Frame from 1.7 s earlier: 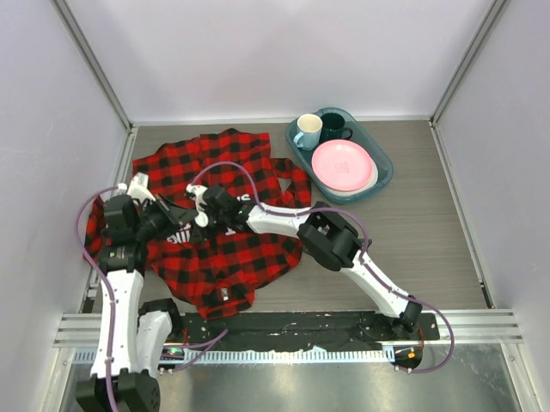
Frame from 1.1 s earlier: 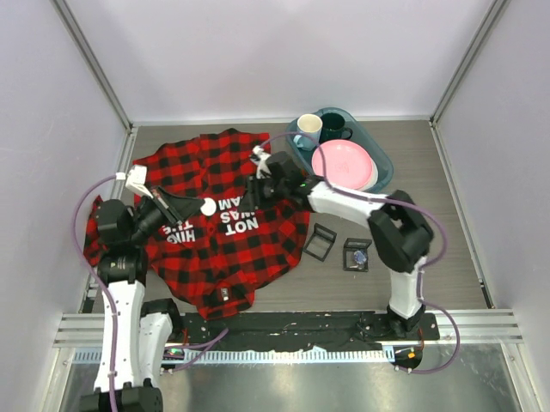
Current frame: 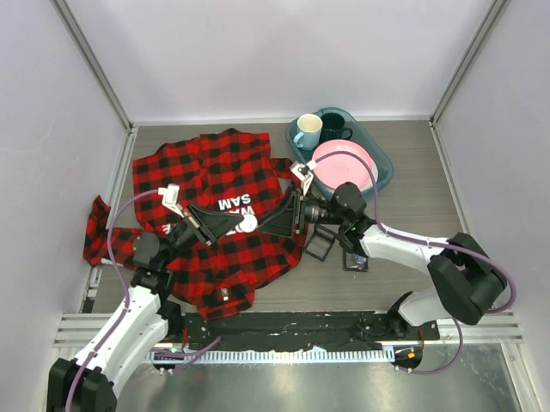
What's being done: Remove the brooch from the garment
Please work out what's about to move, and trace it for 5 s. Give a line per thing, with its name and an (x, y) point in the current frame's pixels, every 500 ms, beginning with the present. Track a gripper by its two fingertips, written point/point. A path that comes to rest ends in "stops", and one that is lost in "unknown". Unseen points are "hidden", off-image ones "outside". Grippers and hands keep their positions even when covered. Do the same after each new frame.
robot's right gripper: (258, 228)/(258, 221) (255, 224)/(254, 221) (253, 224)/(253, 222) (251, 225)/(250, 224) (249, 229)/(248, 227) (248, 229)/(247, 227) (246, 227)/(246, 225) (244, 226)/(244, 225) (242, 226)/(242, 225) stops

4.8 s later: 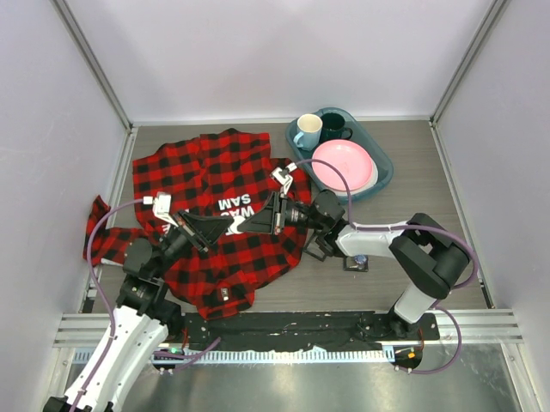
round white-backed brooch: (238, 224) (238, 225) (238, 226) (241, 228) (243, 230) (244, 232) (245, 232) (245, 232) (253, 230) (268, 226) hidden
robot's left gripper: (233, 218)/(233, 218) (231, 218)/(231, 218) (229, 220)/(229, 220) (236, 221)/(236, 221) (237, 225)/(237, 225) (238, 225)/(238, 225) (239, 224)/(239, 224) (239, 224)/(239, 224) (238, 224)/(238, 225) (206, 213)/(222, 214) (204, 226)/(224, 226)
robot's right gripper: (239, 225)/(239, 225) (238, 224)/(238, 224) (241, 227)/(242, 227) (251, 231)/(254, 227) (256, 231)/(259, 226) (256, 229)/(258, 225) (252, 228)/(253, 224) (250, 227)/(251, 225) (250, 227)/(250, 227) (298, 221)/(298, 221) (322, 242)/(322, 242)

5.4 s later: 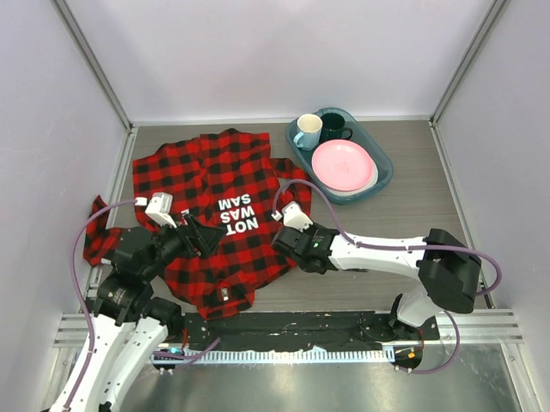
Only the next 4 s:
robot's right gripper: (322, 238)/(322, 238) (321, 239)/(321, 238) (320, 237)/(321, 237) (321, 237)/(321, 237) (322, 238)/(322, 237) (319, 241)/(323, 236) (316, 244)/(320, 239) (303, 244)/(310, 238) (321, 223)/(341, 216)

